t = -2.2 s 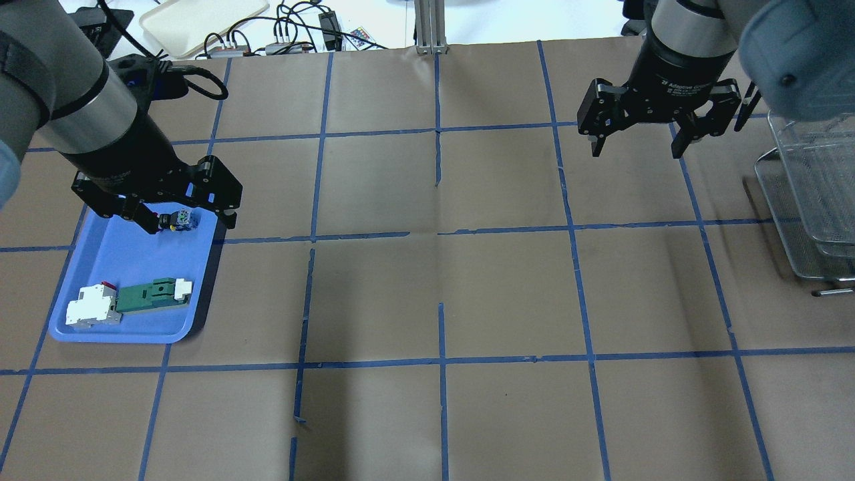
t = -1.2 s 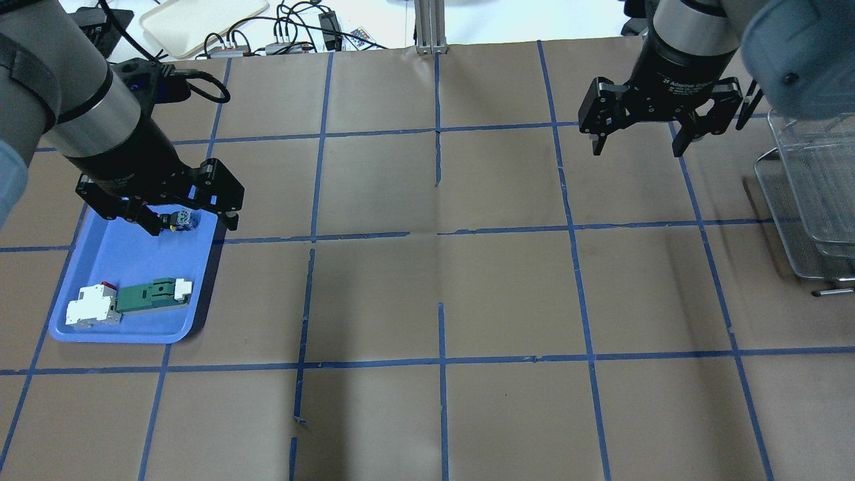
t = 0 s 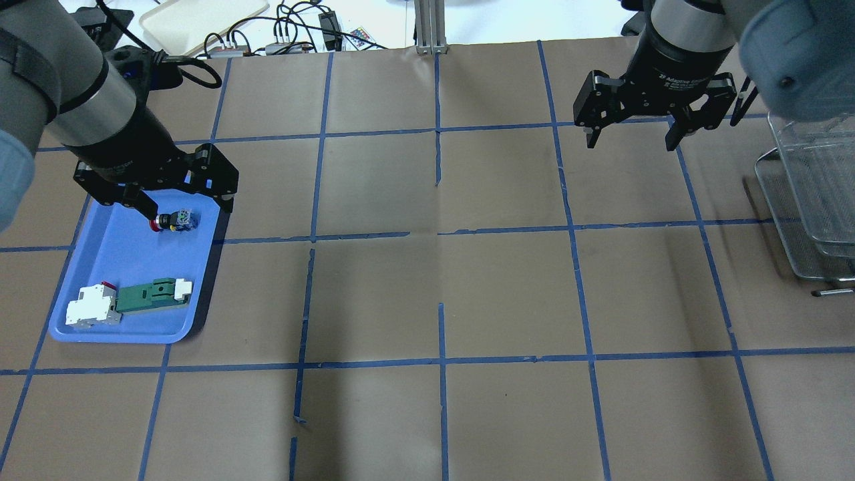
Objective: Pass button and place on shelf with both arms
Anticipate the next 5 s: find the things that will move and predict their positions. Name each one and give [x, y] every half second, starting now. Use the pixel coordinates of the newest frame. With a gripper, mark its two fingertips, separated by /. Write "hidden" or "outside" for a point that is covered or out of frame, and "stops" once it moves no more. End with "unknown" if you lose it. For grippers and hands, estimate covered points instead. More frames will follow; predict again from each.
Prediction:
robot's left gripper: [159, 214]/[228, 207] [86, 198]/[151, 175] [37, 210]/[88, 170] [60, 219]/[92, 173] [113, 215]/[128, 170] [137, 220]/[146, 177] [142, 230]/[151, 189] [154, 234]/[161, 194] [155, 237]/[162, 197] [151, 241]/[158, 202] [154, 243]/[160, 205]

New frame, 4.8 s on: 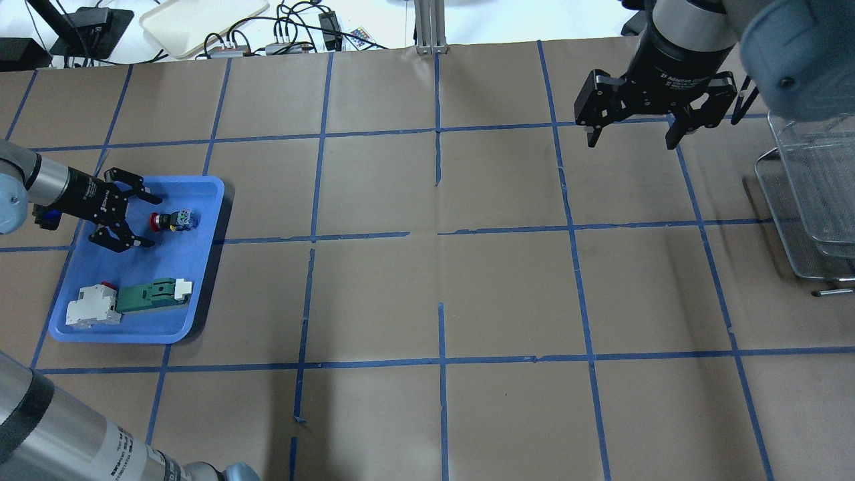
red push button switch: [172, 220] [172, 220] [171, 219] [176, 200] [219, 174] [316, 138] [416, 133] [480, 146] [513, 150] [522, 150] [531, 155]
robot's left gripper: [153, 243]/[159, 204] [159, 240]/[164, 213] [160, 235]/[163, 217] [155, 224]/[159, 205] [197, 183]/[199, 163] [303, 153]/[303, 133] [406, 158]/[404, 136] [465, 171]/[461, 149] [496, 176]/[491, 152] [505, 177]/[499, 153] [511, 181]/[505, 157]
robot's right gripper: [594, 140]/[667, 142] [594, 140]/[667, 142] [593, 139]/[666, 141] [595, 139]/[668, 141] [596, 139]/[668, 141] [597, 141]/[670, 142] [601, 148]/[670, 135] [586, 148]/[645, 123] [572, 160]/[608, 117] [581, 164]/[586, 107] [566, 162]/[564, 105]

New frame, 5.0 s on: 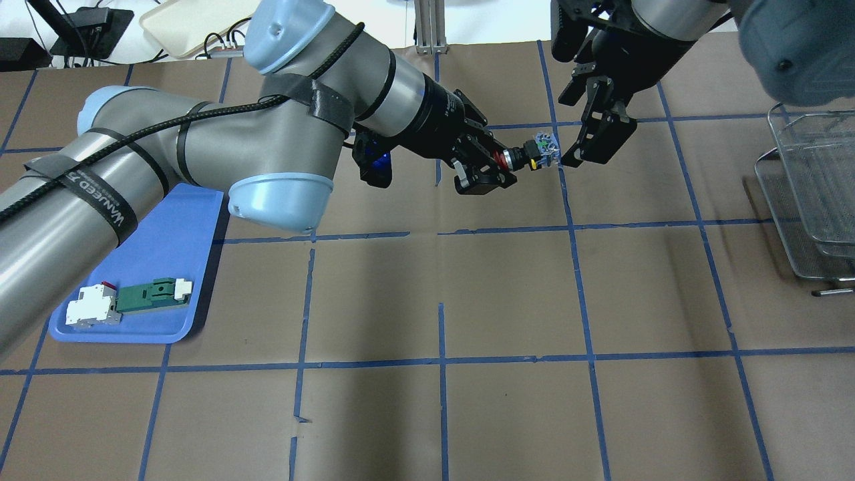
red push button switch: [530, 155] [534, 156] [537, 155] [536, 150] [536, 148] [534, 146] [531, 146] [529, 147] [544, 136] [686, 113] [799, 126]
robot's left gripper: [511, 181]/[505, 157] [517, 184]/[511, 159] [519, 182]/[513, 157] [519, 181]/[513, 156] [520, 179]/[514, 154] [522, 175]/[515, 150] [523, 179]/[511, 140] [517, 179]/[499, 124] [456, 158]/[447, 105] [324, 186]/[342, 130] [190, 203]/[247, 163]
robot's right gripper: [568, 162]/[566, 105] [551, 170]/[548, 115] [549, 177]/[546, 124] [544, 171]/[541, 138] [543, 168]/[540, 138] [543, 168]/[540, 138] [542, 167]/[539, 139] [541, 165]/[539, 141] [561, 152]/[559, 128] [696, 120]/[695, 97] [845, 137]/[843, 113]

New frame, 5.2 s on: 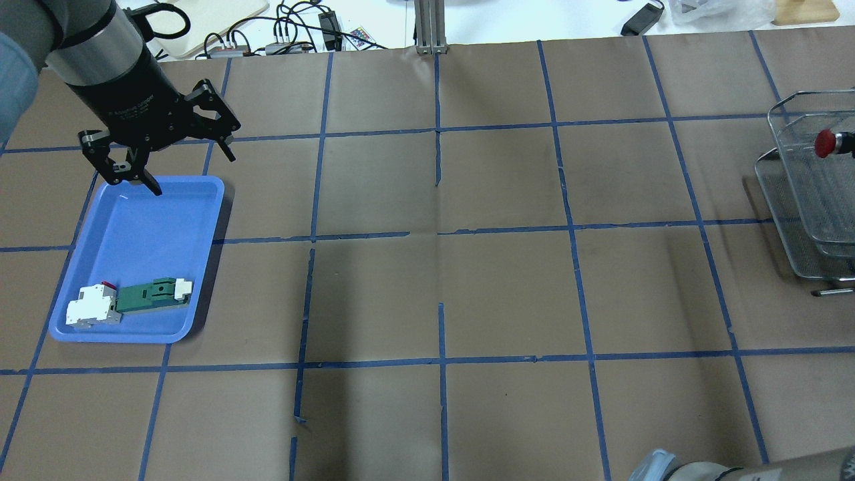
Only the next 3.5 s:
red push button switch: [846, 143] [851, 156] [851, 165] stops
robot's left gripper: [164, 190]/[230, 159] [162, 181]/[232, 168] [175, 182]/[245, 171] [172, 194]/[243, 184] [173, 195]/[244, 185] [172, 197]/[243, 187] [158, 194]/[231, 185] [164, 197]/[236, 189]
robot's right gripper: outside outside outside outside [775, 133]/[793, 89] [595, 135]/[637, 96] [589, 132]/[651, 108] [607, 126]/[684, 121]

